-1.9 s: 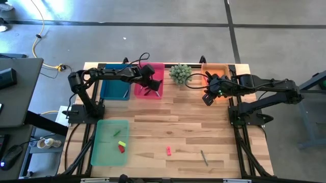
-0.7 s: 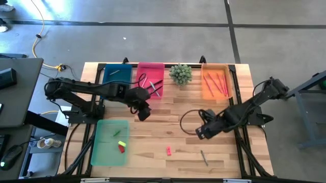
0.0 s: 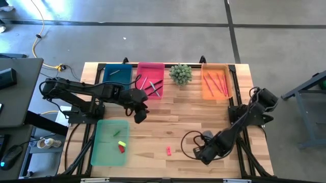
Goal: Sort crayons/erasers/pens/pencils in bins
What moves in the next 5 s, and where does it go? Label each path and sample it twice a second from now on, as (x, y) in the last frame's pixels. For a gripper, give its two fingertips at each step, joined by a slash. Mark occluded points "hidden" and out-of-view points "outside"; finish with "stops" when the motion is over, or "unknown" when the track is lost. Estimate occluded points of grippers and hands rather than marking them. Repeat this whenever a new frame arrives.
gray-green crayon: hidden hidden hidden hidden hidden hidden hidden (161, 134) (156, 128) (149, 121) (143, 113)
robot's left gripper: (147, 108)/(149, 112) (147, 108)/(149, 112) (147, 108)/(149, 112) (144, 106)/(146, 110) (134, 98)/(135, 101) (128, 99)/(128, 103) (123, 103)/(124, 108) (133, 110)/(131, 117) (142, 120)/(138, 127) (144, 116)/(141, 122) (145, 109)/(143, 115)
robot's right gripper: (205, 152)/(208, 151) (204, 159)/(207, 158) (204, 158)/(207, 158) (206, 159)/(206, 159) (202, 159)/(202, 159) (188, 157)/(188, 157) (173, 146)/(173, 146) (163, 136)/(163, 136) (156, 128)/(156, 128) (149, 121)/(150, 121) (144, 115)/(144, 115)

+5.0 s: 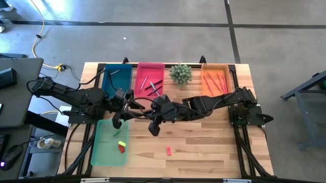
gray-green crayon: (143, 113) hidden hidden (114, 101) hidden hidden (120, 88) (119, 88) (118, 89) (117, 90) hidden
robot's left gripper: (145, 109)/(143, 115) (145, 108)/(144, 110) (145, 108)/(145, 108) (145, 94)/(145, 95) (132, 78)/(133, 78) (119, 79)/(120, 79) (120, 85)/(120, 85) (120, 87)/(121, 88) (118, 87)/(122, 88) (122, 80)/(126, 82) (125, 89)/(128, 92)
robot's right gripper: (144, 115)/(144, 115) (143, 113)/(143, 113) (142, 112)/(143, 111) (152, 105)/(155, 99) (159, 98)/(160, 92) (163, 93)/(164, 86) (164, 92)/(165, 86) (165, 92)/(166, 86) (165, 92)/(167, 86) (164, 95)/(167, 91) (162, 108)/(167, 105)

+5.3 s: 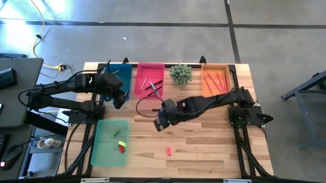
robot's left gripper: (125, 94)/(127, 97) (126, 96)/(127, 100) (126, 96)/(127, 100) (126, 96)/(127, 99) (126, 96)/(127, 99) (126, 96)/(127, 100) (126, 96)/(127, 100) (123, 99)/(125, 103) (118, 106)/(118, 110) (114, 108)/(114, 112) (113, 111)/(113, 114)
robot's right gripper: (161, 121)/(166, 119) (164, 140)/(169, 138) (164, 152)/(170, 151) (165, 153)/(171, 152) (166, 152)/(172, 151) (166, 148)/(171, 147) (168, 151)/(173, 150) (170, 150)/(172, 149) (168, 150)/(169, 150) (155, 147)/(156, 147) (134, 139)/(135, 138)

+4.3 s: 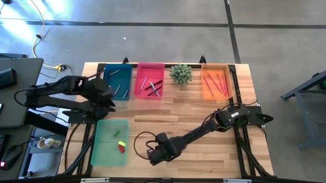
pink eraser: hidden hidden hidden (126, 121) (126, 116) (126, 112) hidden hidden hidden hidden hidden
robot's left gripper: (115, 107)/(115, 111) (114, 110)/(113, 114) (113, 113)/(111, 118) (116, 110)/(117, 113) (121, 107)/(122, 110) (123, 107)/(124, 110) (124, 108)/(125, 110) (125, 108)/(126, 108) (126, 108)/(126, 108) (121, 109)/(121, 109) (116, 122)/(116, 122)
robot's right gripper: (160, 150)/(162, 149) (143, 143)/(144, 142) (128, 135)/(129, 134) (126, 123)/(127, 122) (125, 116)/(127, 115) (125, 113)/(126, 111) (125, 110)/(126, 109) (125, 110)/(126, 109) (124, 112)/(126, 108) (129, 110)/(133, 104) (137, 108)/(140, 103)

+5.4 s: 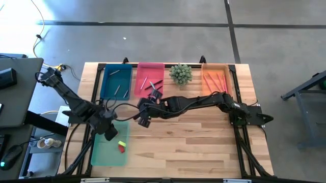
robot's left gripper: (116, 130)/(116, 130) (115, 133)/(116, 134) (117, 134)/(119, 138) (132, 125)/(132, 129) (131, 114)/(130, 116) (126, 113)/(126, 113) (129, 112)/(129, 112) (130, 108)/(130, 108) (130, 102)/(130, 102) stops
robot's right gripper: (140, 109)/(143, 103) (145, 108)/(147, 103) (148, 105)/(150, 100) (149, 100)/(151, 94) (152, 90)/(156, 85) (156, 83)/(160, 78) (178, 72)/(183, 67) (214, 61)/(219, 56) (223, 70)/(227, 66) (213, 86)/(216, 83) (206, 103)/(207, 98)

